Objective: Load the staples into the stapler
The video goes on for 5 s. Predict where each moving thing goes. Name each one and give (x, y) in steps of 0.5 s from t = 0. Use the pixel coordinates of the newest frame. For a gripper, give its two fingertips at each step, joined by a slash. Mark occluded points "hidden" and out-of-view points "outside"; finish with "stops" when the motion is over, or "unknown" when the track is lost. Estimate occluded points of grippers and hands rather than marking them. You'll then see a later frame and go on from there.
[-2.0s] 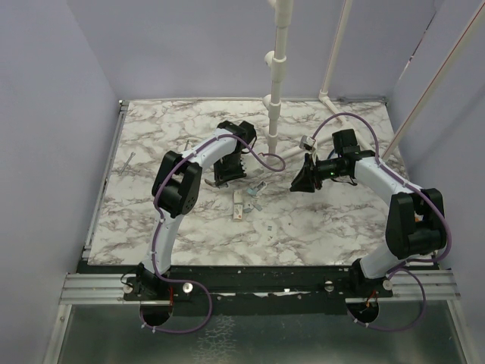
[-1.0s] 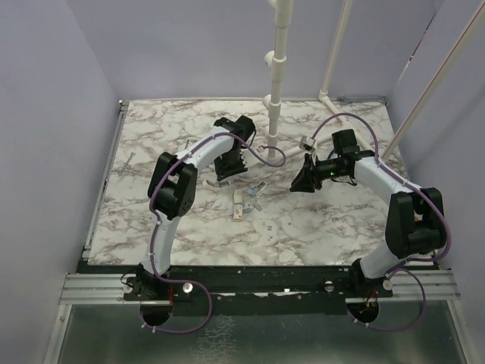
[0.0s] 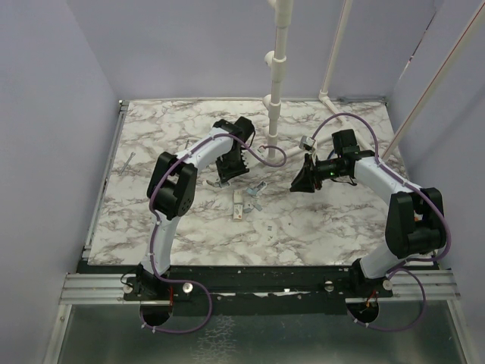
white and metal stapler part: (218, 183) (219, 183) (219, 183) (219, 182) (220, 182) (220, 182) (220, 182) (220, 182) (219, 186) (216, 198) (214, 210)
robot's left gripper: (222, 178)/(223, 183) (222, 180)/(223, 185) (222, 180)/(223, 185) (223, 180)/(224, 184) (216, 169)/(219, 174) (207, 172)/(212, 179) (210, 173)/(215, 181) (209, 179)/(214, 187) (210, 183)/(212, 187) (206, 201)/(206, 206) (204, 212)/(204, 217)
robot's right gripper: (291, 189)/(291, 185) (291, 189)/(291, 185) (291, 189)/(291, 185) (291, 189)/(291, 185) (289, 189)/(289, 185) (273, 189)/(273, 184) (272, 193)/(272, 188) (272, 195)/(272, 190) (272, 196)/(272, 191) (267, 195)/(267, 191) (239, 194)/(239, 190)

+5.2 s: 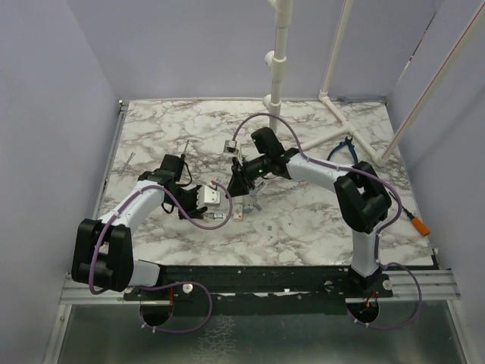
robot's right gripper: (227, 196)/(227, 192) (218, 211)/(220, 205) (212, 209)/(214, 203) (212, 216)/(214, 210) (213, 216)/(215, 210) (215, 216)/(217, 210) (217, 215)/(218, 209) (219, 214)/(220, 208) (224, 213)/(225, 207) stops

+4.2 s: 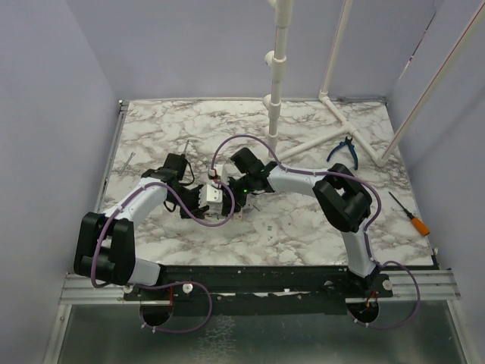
white and metal stapler part: (213, 215) (213, 215) (214, 214) (214, 213) (213, 210) (212, 206) (211, 199) (210, 196) stops
robot's left gripper: (205, 212)/(204, 217) (205, 211)/(205, 216) (205, 210)/(204, 215) (205, 209)/(205, 214) (204, 207)/(204, 212) (201, 203)/(201, 208) (200, 197)/(200, 202) (199, 192)/(201, 201) (202, 180)/(204, 191) (205, 175)/(208, 187) (206, 175)/(209, 187)
robot's right gripper: (225, 213)/(226, 207) (225, 213)/(226, 207) (227, 212)/(227, 206) (227, 212)/(227, 206) (230, 209)/(231, 204) (231, 207)/(231, 202) (244, 191)/(245, 185) (261, 193)/(262, 188) (266, 211)/(269, 202) (255, 210)/(260, 200) (257, 210)/(261, 202)

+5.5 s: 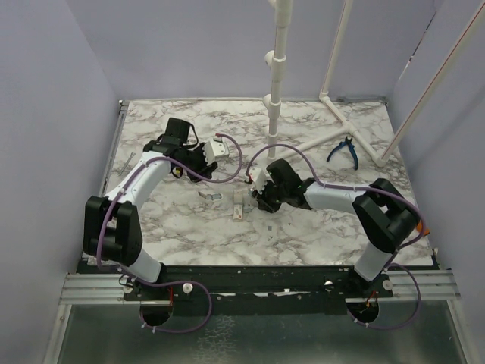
light blue stapler: (255, 189) (255, 189) hidden (256, 192) (256, 192) (256, 192) (256, 191) (256, 193) (258, 202) (261, 209) (261, 209)
robot's left gripper: (209, 169)/(212, 177) (220, 174)/(223, 178) (252, 191)/(255, 196) (252, 191)/(256, 195) (250, 186)/(254, 192) (242, 178)/(245, 187) (243, 183)/(245, 192) (245, 189)/(246, 193) (248, 198)/(248, 202) (251, 200)/(250, 210) (240, 181)/(243, 204)
robot's right gripper: (259, 207)/(261, 204) (270, 197)/(271, 195) (294, 185)/(295, 183) (295, 187)/(296, 184) (291, 191)/(292, 188) (280, 185)/(281, 183) (281, 188)/(281, 185) (281, 190)/(282, 187) (284, 193)/(284, 190) (286, 199)/(286, 196) (275, 203)/(275, 200)

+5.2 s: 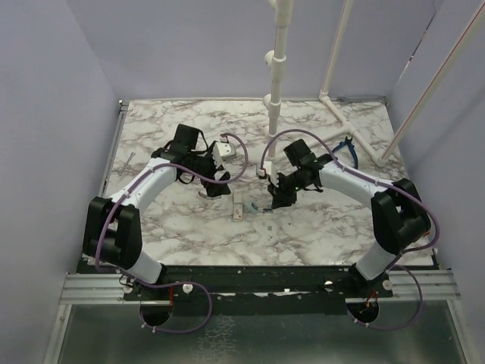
robot's left gripper: (225, 170)/(231, 192) (213, 164)/(222, 183) stops

